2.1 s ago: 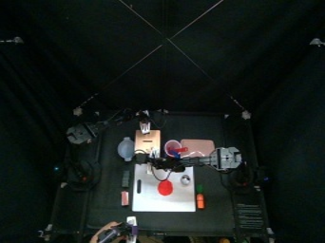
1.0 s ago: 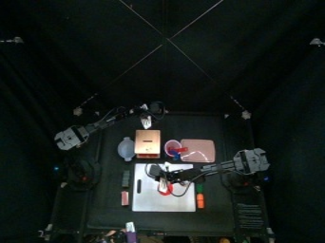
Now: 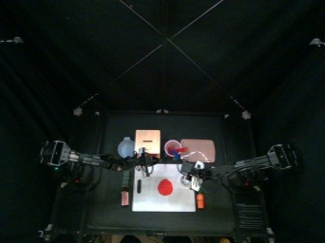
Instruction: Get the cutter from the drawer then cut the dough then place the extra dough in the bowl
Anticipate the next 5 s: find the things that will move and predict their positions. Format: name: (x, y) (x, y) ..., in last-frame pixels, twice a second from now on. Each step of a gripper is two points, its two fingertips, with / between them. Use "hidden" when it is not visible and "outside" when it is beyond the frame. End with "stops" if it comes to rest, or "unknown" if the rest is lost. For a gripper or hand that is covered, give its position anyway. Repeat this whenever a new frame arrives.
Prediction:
left gripper: (165, 160)/(165, 158) (161, 171)/(161, 170) (161, 174)/(161, 173) (160, 174)/(160, 173) (157, 173)/(157, 172) (154, 172)/(154, 171) (151, 172)/(151, 171) stops
right gripper: (189, 180)/(190, 172) (188, 183)/(191, 171) (187, 184)/(190, 172) (185, 185)/(188, 174) (184, 183)/(186, 176) (178, 184)/(179, 179) (171, 186)/(171, 182) (166, 187)/(166, 183) stops

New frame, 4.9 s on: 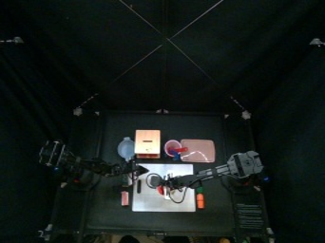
left gripper: (149, 171)/(149, 170) (151, 171)/(151, 170) (155, 180)/(156, 177) (158, 192)/(160, 183) (159, 191)/(160, 183) (160, 191)/(162, 183) (162, 191)/(162, 184) (162, 189)/(163, 185) stops
right gripper: (165, 188)/(165, 184) (166, 191)/(165, 181) (169, 193)/(168, 180) (172, 190)/(170, 180) (171, 190)/(169, 179) (170, 191)/(169, 181) (169, 191)/(168, 182) (168, 189)/(168, 184) stops

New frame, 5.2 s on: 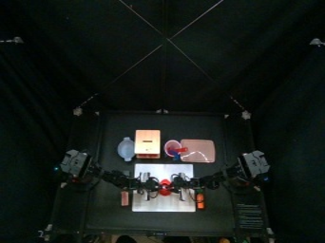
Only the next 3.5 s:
left gripper: (163, 188)/(163, 186) (163, 188)/(163, 186) (163, 189)/(163, 185) (161, 192)/(161, 183) (160, 192)/(161, 183) (159, 191)/(160, 183) (156, 189)/(156, 182) (154, 188)/(155, 181)

